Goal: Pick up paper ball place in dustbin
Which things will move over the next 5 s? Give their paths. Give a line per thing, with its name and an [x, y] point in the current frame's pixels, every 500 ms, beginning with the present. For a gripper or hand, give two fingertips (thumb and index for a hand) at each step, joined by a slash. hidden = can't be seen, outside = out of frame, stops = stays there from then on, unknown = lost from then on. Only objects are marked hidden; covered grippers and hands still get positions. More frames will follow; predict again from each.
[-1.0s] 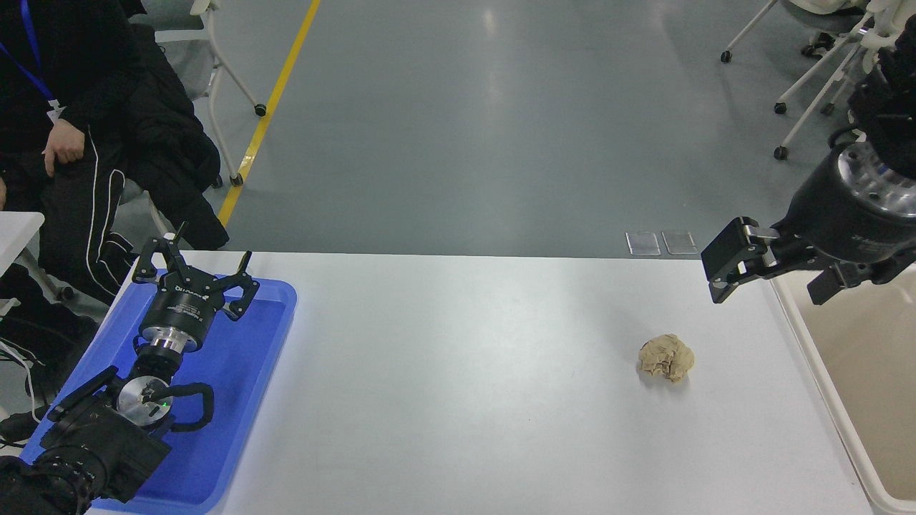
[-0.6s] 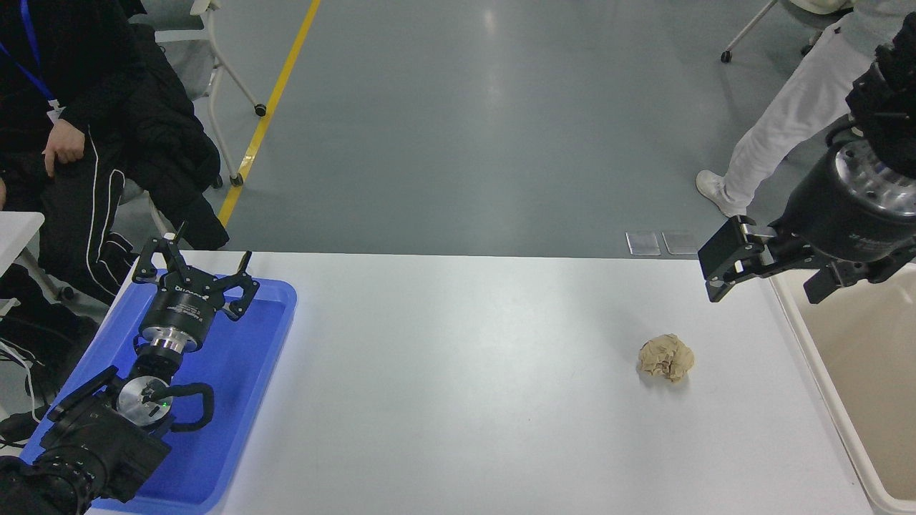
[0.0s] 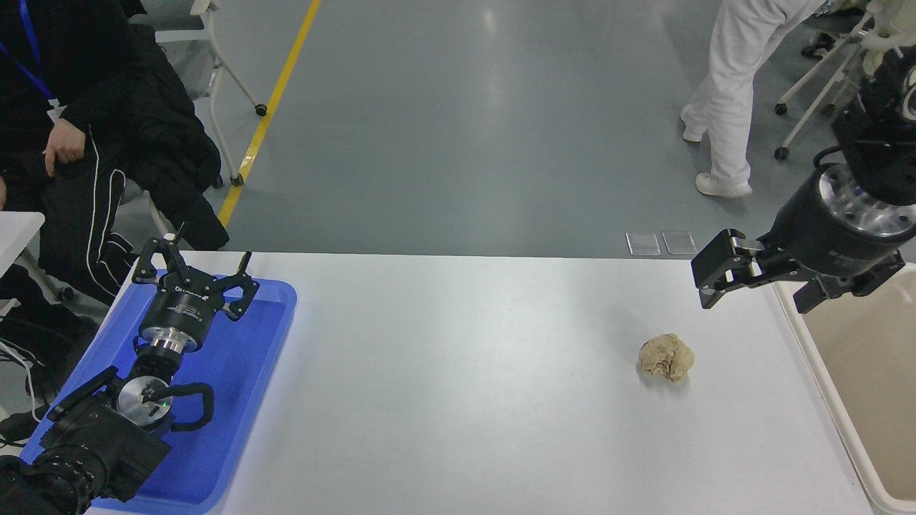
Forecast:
crumpled brown paper ball: [667, 358] [667, 358] [667, 358] [667, 358] [667, 358] [666, 355] [666, 351] [687, 347] [740, 311] [763, 265] [798, 283]
human hand on the left: [4, 190]/[1, 207] outside outside outside outside outside [63, 182]/[60, 193] [49, 195]/[47, 209] [25, 169]/[21, 186] outside [82, 109]/[86, 122]
human hand on the right: [44, 153]/[50, 176] [40, 152]/[43, 173] [34, 152]/[39, 169] [34, 152]/[39, 169] [36, 152]/[39, 169] [36, 153]/[40, 172] [44, 154]/[53, 170] [106, 121]/[124, 132] [115, 111]/[137, 122] [74, 100]/[93, 115] [209, 76]/[221, 89]
robot's right gripper: [706, 296]/[794, 301] [700, 301]/[780, 313] [653, 326]/[718, 341] [637, 339]/[695, 350] [634, 342]/[690, 350] [665, 352]/[665, 352] [665, 352]/[665, 352] [683, 345]/[683, 345] [742, 305]/[742, 305] [766, 253]/[766, 253] [801, 280]/[801, 280]

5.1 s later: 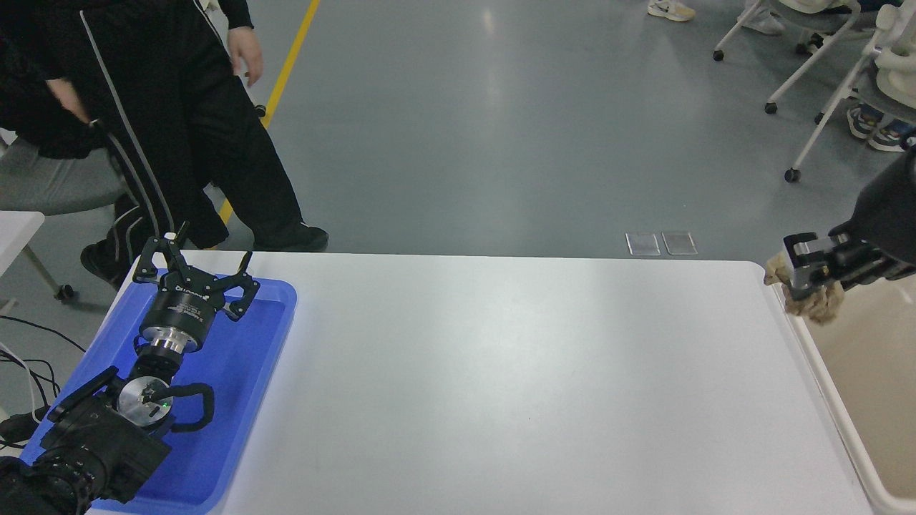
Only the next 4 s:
crumpled brown paper ball: [804, 288] [844, 296] [898, 340] [885, 394] [874, 419] hidden hidden hidden hidden
human hand on the left: [82, 109]/[86, 122] [305, 119]/[298, 127] [504, 124]/[495, 134] [672, 146]/[662, 156] [868, 195]/[854, 206] outside outside outside outside
human hand on the right: [236, 72]/[248, 84] [362, 46]/[371, 63] outside outside outside outside outside outside outside
robot's right gripper: [808, 283]/[808, 283] [848, 297]/[848, 297] [907, 340]/[907, 340] [899, 391]/[915, 398] [870, 384]/outside [865, 383]/outside [842, 369]/[905, 408] [747, 291]/[783, 337] [700, 230]/[688, 284]

